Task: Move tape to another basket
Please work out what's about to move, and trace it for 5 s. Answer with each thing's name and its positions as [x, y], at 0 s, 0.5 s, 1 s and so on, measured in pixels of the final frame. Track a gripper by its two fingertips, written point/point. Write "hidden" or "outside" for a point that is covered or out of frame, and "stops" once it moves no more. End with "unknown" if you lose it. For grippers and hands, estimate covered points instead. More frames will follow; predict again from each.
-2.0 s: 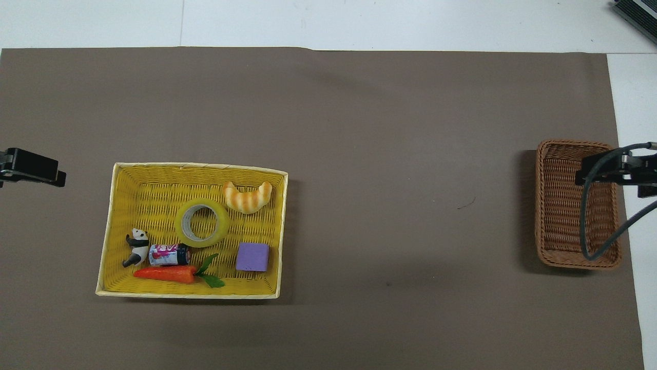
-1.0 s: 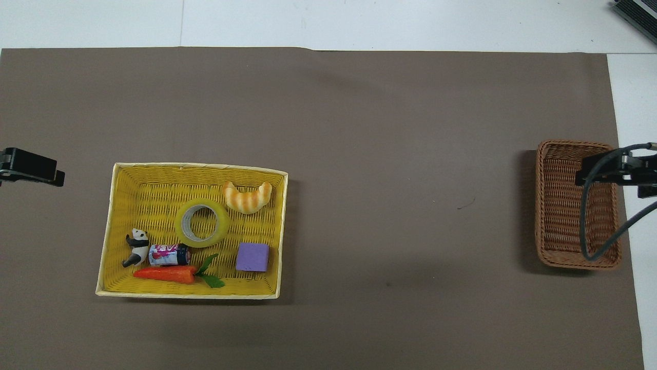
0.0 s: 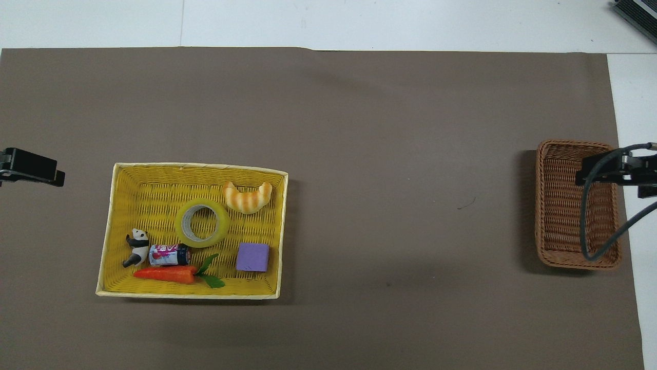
yellow tape roll: [202, 223] [202, 223] [202, 223] [202, 223] [202, 223] [203, 223] [201, 222] [194, 218] [184, 199] [206, 182] [265, 179]
robot's left gripper: [57, 179]/outside [58, 180]/outside [92, 197]/[39, 197] [147, 200]/[103, 195] [176, 207]/[137, 202] [193, 218]/[157, 214] [187, 221]/[179, 221] [176, 219]/[167, 219] [163, 202]/[154, 205] [188, 186]/[180, 190] [247, 186]/[240, 191]

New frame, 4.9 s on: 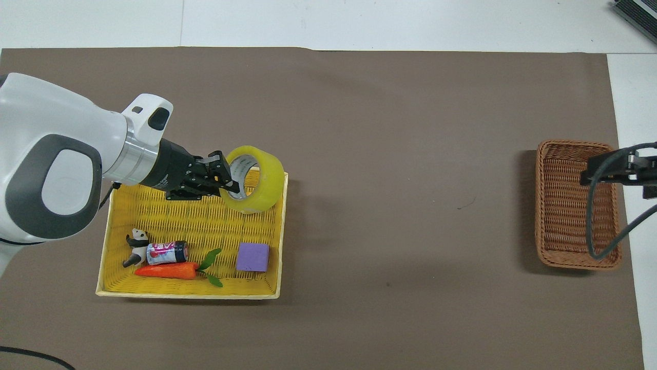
yellow tape roll: [253, 180] [305, 178] [330, 172] [355, 185] [365, 185] [371, 187] [432, 158] [522, 161] [597, 199] [615, 225] [600, 210]
robot's left gripper: [236, 187]/[228, 191] [287, 187]/[279, 192] [311, 181]/[304, 188] [336, 194]/[327, 200] [345, 195]/[337, 200] [350, 194]/[339, 201] [345, 164]/[307, 193] [256, 150]/[216, 172] [155, 136]/[113, 151] [108, 157]/[59, 159] [107, 160]/[59, 162]
robot's right gripper: [644, 191]/[584, 179] [557, 193]/[506, 185] [444, 212]/[403, 193] [397, 198]/[361, 176] [393, 190]/[364, 175] [390, 190]/[369, 180] [435, 167]/[434, 167] [528, 164]/[528, 164] [604, 193]/[604, 193] [624, 221]/[624, 221] [607, 202]/[606, 202]

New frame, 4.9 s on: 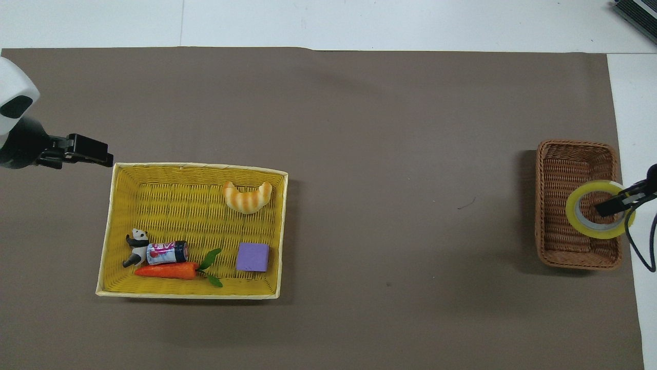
yellow tape roll: [601, 210] [598, 212] [590, 210] [578, 204] [574, 198] stops
robot's left gripper: [107, 160]/[59, 162] [107, 160]/[59, 163] [106, 160]/[58, 163] [106, 160]/[58, 163] [103, 162]/[55, 165] [94, 167]/[42, 168] [101, 170]/[45, 166] [70, 173]/[9, 171] [64, 178]/[2, 176] stops
robot's right gripper: [608, 204]/[608, 204] [597, 199]/[597, 199] [596, 206]/[596, 206] [583, 199]/[580, 200] [605, 179]/[577, 189] [596, 138]/[555, 139] [644, 161]/[592, 148] outside/[612, 176] [652, 204]/[593, 184] outside/[601, 187] [652, 213]/[589, 203]

